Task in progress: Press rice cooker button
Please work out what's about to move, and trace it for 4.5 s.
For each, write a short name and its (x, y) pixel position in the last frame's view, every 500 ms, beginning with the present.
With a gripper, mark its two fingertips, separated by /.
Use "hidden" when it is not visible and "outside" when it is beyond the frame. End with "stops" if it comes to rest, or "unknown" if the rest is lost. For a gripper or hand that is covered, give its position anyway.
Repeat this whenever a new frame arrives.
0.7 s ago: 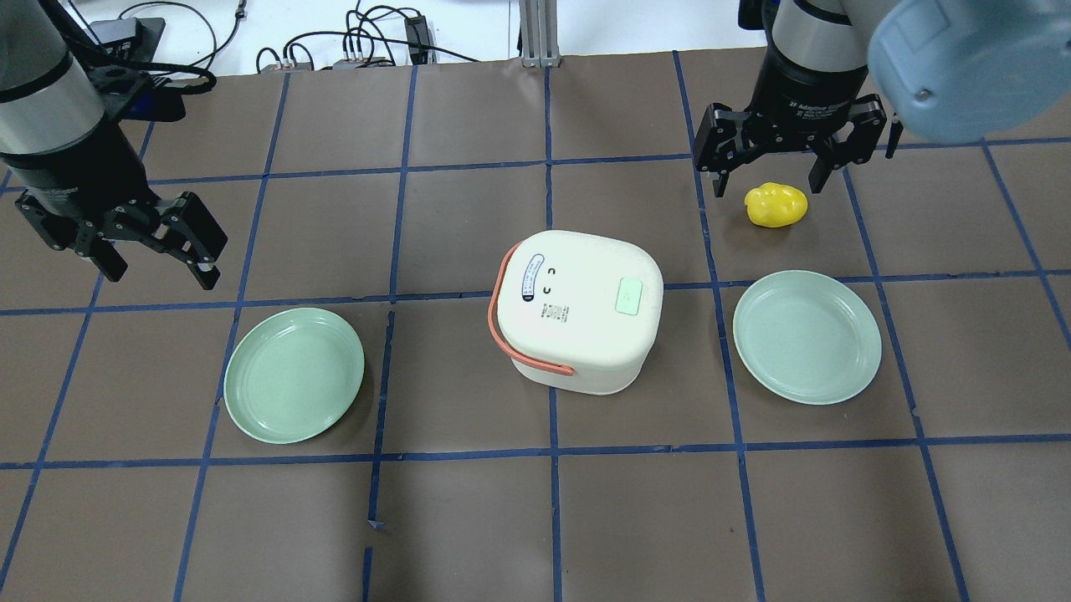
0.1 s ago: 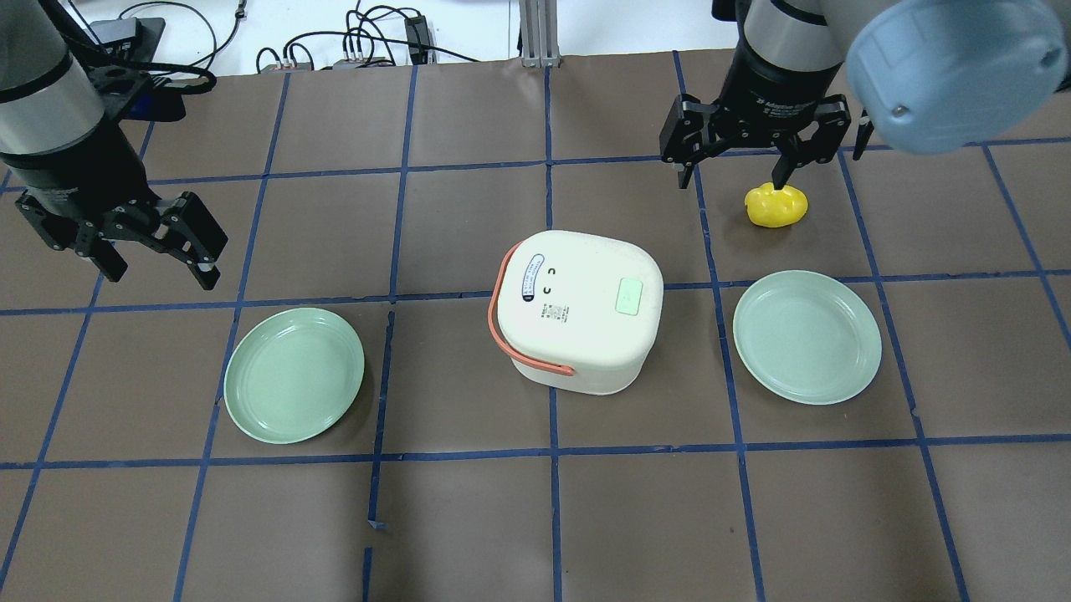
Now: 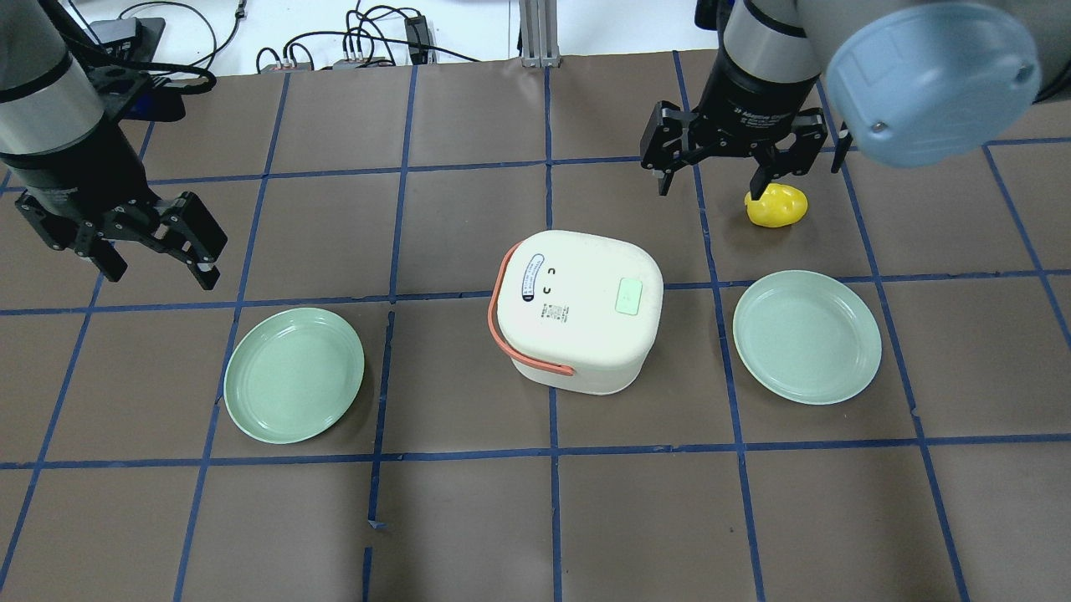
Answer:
robot's right gripper: (668, 186)/(754, 190) (626, 230)/(683, 236) (640, 271)/(647, 272) (636, 290)/(643, 290) (628, 296)/(636, 297) (628, 301)/(634, 301) (626, 303)/(633, 304) (626, 300)/(634, 300) (628, 226)/(682, 231) (689, 143)/(777, 144)

